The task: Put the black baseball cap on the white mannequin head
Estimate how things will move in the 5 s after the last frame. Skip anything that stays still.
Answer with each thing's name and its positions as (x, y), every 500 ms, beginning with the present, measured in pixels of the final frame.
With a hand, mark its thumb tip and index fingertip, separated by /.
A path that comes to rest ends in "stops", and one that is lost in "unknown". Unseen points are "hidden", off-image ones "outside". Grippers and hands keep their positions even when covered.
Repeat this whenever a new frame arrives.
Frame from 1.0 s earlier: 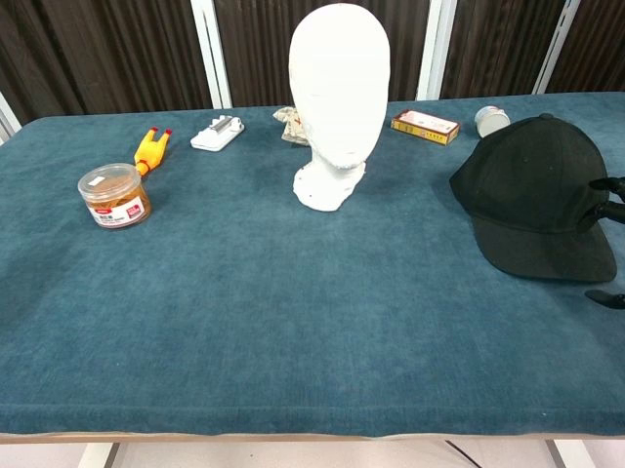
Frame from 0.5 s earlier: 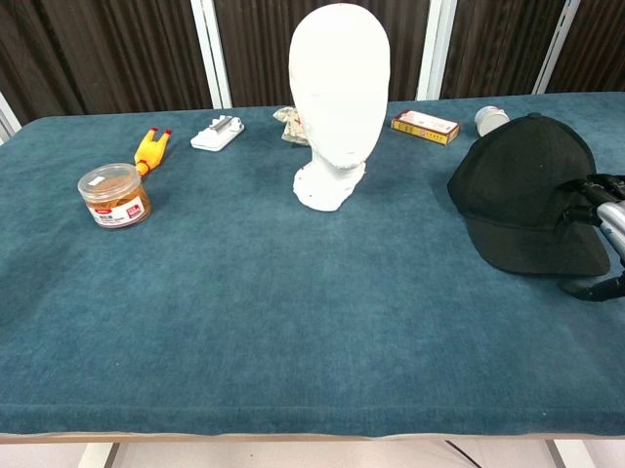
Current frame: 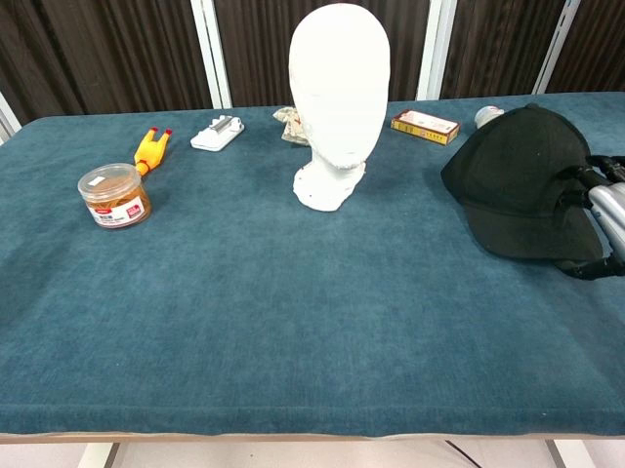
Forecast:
black baseball cap: (522, 181) (516, 144) (512, 127) (522, 115) (546, 52) hidden (376, 0) (360, 0) (349, 19) (349, 48) (350, 60)
five-fingered robot hand: (552, 259)/(557, 223) (555, 199)/(559, 183) (559, 166)/(565, 156) (570, 130)/(577, 120) outside outside outside (369, 4)/(357, 0) (361, 30)/(347, 19) (365, 69)/(350, 51) (400, 121)/(352, 44)

